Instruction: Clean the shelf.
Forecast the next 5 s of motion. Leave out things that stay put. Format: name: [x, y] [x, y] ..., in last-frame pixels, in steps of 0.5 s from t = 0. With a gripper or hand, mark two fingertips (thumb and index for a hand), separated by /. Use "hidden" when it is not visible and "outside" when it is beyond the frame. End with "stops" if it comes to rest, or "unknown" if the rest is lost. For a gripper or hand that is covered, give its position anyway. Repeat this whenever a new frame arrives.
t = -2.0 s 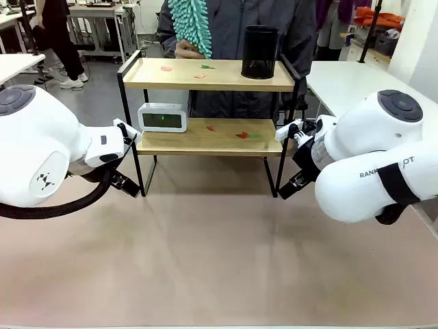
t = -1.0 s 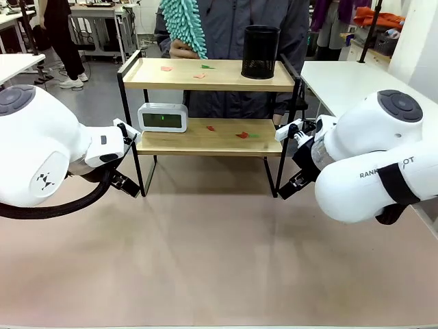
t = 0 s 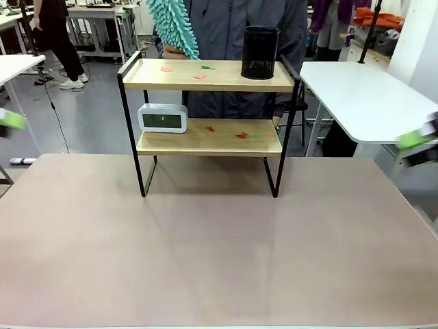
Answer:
teal microfiber duster: [172, 21] [159, 20] [130, 33] [92, 62] [89, 65] [87, 65] [88, 63] [88, 61] [86, 59] [84, 57] [83, 56]
hand on the left: [177, 45]/[183, 53] [165, 40]/[171, 49] [148, 40]/[147, 45] [134, 46]/[120, 45] [132, 48]/[117, 47] [131, 48]/[116, 47] [131, 46]/[117, 45] [131, 45]/[116, 44] [129, 44]/[115, 43] stops
robot's left gripper: [12, 123]/[3, 133] outside outside outside outside outside outside outside [17, 42]/[31, 82] [40, 45]/[52, 86] [44, 48]/[56, 89]
robot's right gripper: [417, 166]/[412, 143] outside stops

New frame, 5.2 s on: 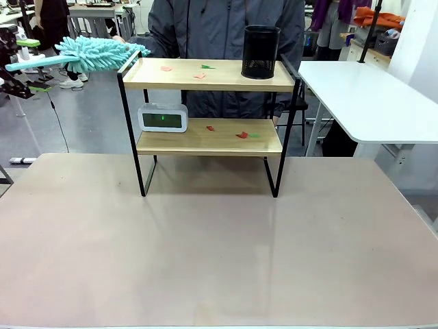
teal microfiber duster: [82, 55] [82, 54] [81, 53] [80, 51] [66, 41] [31, 34] [34, 93] [35, 111] [34, 108] stops
white digital clock: [163, 118] [163, 118] [163, 118] [163, 118] [163, 118] [163, 118] [163, 118] [163, 118] [172, 111] [202, 73] [213, 23]
hand on the left: [126, 43]/[112, 41] [125, 49]/[112, 50] [124, 55]/[113, 59] [127, 72]/[118, 78] [145, 119]/[140, 129] [156, 121]/[153, 130] [156, 121]/[153, 130] [166, 114]/[158, 119] [184, 101]/[168, 104] [200, 68]/[193, 74] [203, 16]/[211, 24]
hand on the right: [271, 130]/[274, 137] [271, 130]/[274, 137] [271, 130]/[273, 137] [269, 130]/[272, 137] [261, 126]/[265, 134] [256, 124]/[260, 133] [259, 127]/[262, 135] [264, 129]/[268, 137] [272, 134]/[275, 141] [268, 130]/[271, 138] [260, 126]/[263, 134]
robot's left gripper: [43, 48]/[56, 89] [57, 62]/[59, 70] [57, 59]/[61, 71] [60, 63]/[61, 69] [32, 46]/[35, 51] outside outside outside stops

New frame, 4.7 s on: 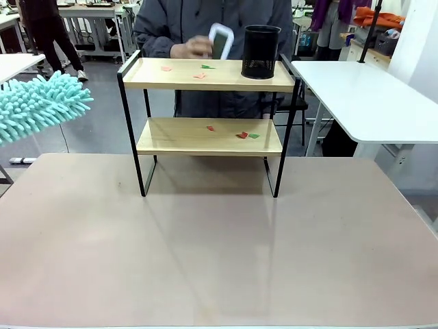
teal microfiber duster: [34, 108] [34, 108] [49, 122] [82, 145] [120, 152] [120, 139] [140, 136] [160, 132] [175, 132] [182, 136] [196, 143]
white digital clock: [219, 45] [209, 9] [212, 10] [215, 9] [237, 4] [234, 6] [240, 9] [246, 11] [250, 12] stops
small red paper scrap: [210, 128] [210, 128] [210, 128] [210, 128] [210, 128] [210, 128] [210, 128] [210, 128] [210, 128] [213, 129] [226, 139]
hand on the left: [210, 41]/[213, 45] [198, 0]/[209, 10] [202, 1]/[209, 4] [205, 0]/[211, 1] [228, 0]/[236, 0] [225, 0]/[233, 2] [231, 1]/[239, 3] [237, 3]/[245, 4] [241, 4]/[248, 5] stops
hand on the right: [263, 127]/[266, 135] [257, 125]/[261, 133] [259, 125]/[263, 133] [262, 126]/[266, 134] [275, 136]/[279, 144] [273, 136]/[276, 144] [274, 137]/[277, 145] stops
robot's left gripper: outside outside outside outside [78, 190]/[77, 193] [90, 177]/[88, 179] [140, 174]/[136, 176] [159, 160]/[156, 162] [174, 162]/[171, 164] [180, 170]/[177, 172] [192, 175]/[189, 176]

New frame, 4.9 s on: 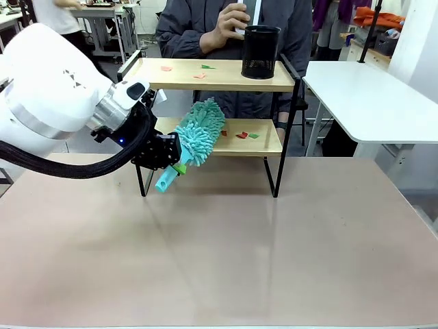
teal microfiber duster: [194, 141] [204, 151] [214, 161] [209, 167] [182, 169] [154, 171] [106, 153] [70, 141] [85, 154] [127, 172] [169, 168]
white digital clock: [248, 14] [250, 15] [252, 15] [252, 16] [252, 17] [252, 17] [235, 27] [221, 36] [221, 36] [227, 24] [227, 23]
small red paper scrap: [224, 133] [235, 161] [247, 189] [254, 206] stops
larger red paper scrap: [242, 135] [257, 165] [272, 195] [281, 212] stops
green paper scrap: [253, 136] hidden hidden hidden hidden [280, 151] stops
hand on the left: [240, 5]/[246, 8] [241, 6]/[248, 9] [242, 7]/[250, 10] [243, 8]/[251, 10] [243, 8]/[250, 11] [242, 8]/[250, 11] [225, 19]/[232, 23] [211, 29]/[216, 33] [210, 31]/[215, 35] [216, 20]/[222, 23] [216, 18]/[222, 21]
robot's left gripper: [189, 174]/[186, 176] [202, 182]/[198, 183] [200, 195]/[197, 196] [183, 193]/[181, 193] [135, 207]/[133, 207] [98, 195]/[98, 196] outside outside outside [53, 215]/[55, 217] [131, 199]/[129, 200]

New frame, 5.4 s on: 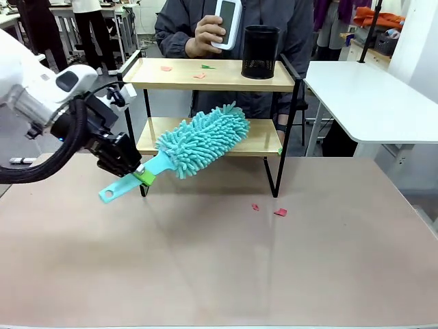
teal microfiber duster: [185, 149] [200, 152] [215, 155] [214, 165] [202, 179] [191, 193] [182, 187] [146, 168] [89, 150] [84, 150] [79, 151]
robot's left gripper: [157, 184]/[155, 185] [180, 173]/[178, 174] [189, 187]/[186, 188] [198, 187]/[195, 188] [178, 195]/[176, 195] [141, 214]/[140, 214] [126, 209]/[126, 209] [75, 197]/[77, 198] outside/[3, 205] outside/[1, 206] [3, 206]/[6, 208]

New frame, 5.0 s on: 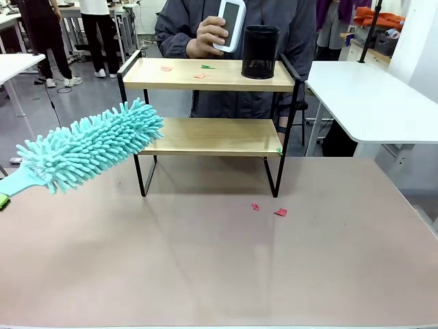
teal microfiber duster: [79, 151] [119, 156] [164, 143] [185, 132] [194, 135] [209, 148] [217, 160] [202, 165] [153, 159] [71, 97] [5, 47]
green paper scrap: [279, 151] [279, 151] [279, 151] [279, 151] [279, 151] [279, 151] [275, 159] [255, 186] stops
robot's left gripper: [3, 206]/[6, 208] [78, 196]/[79, 198] [138, 172]/[136, 174] [164, 162]/[162, 163] [177, 166]/[174, 168] [188, 178]/[185, 179] [186, 194]/[184, 194] [165, 199]/[163, 198] [109, 205]/[108, 204] outside outside

